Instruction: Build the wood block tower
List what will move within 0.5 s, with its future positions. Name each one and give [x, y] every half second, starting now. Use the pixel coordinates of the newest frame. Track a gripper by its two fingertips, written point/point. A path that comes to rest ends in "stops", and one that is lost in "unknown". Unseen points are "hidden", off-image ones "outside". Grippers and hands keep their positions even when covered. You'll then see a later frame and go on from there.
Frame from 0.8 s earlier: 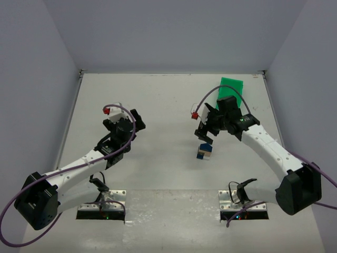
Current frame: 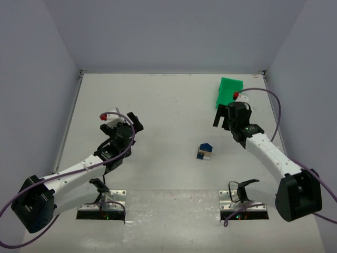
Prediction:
robot's right gripper: [217, 118]/[234, 123] [225, 129]/[241, 138]

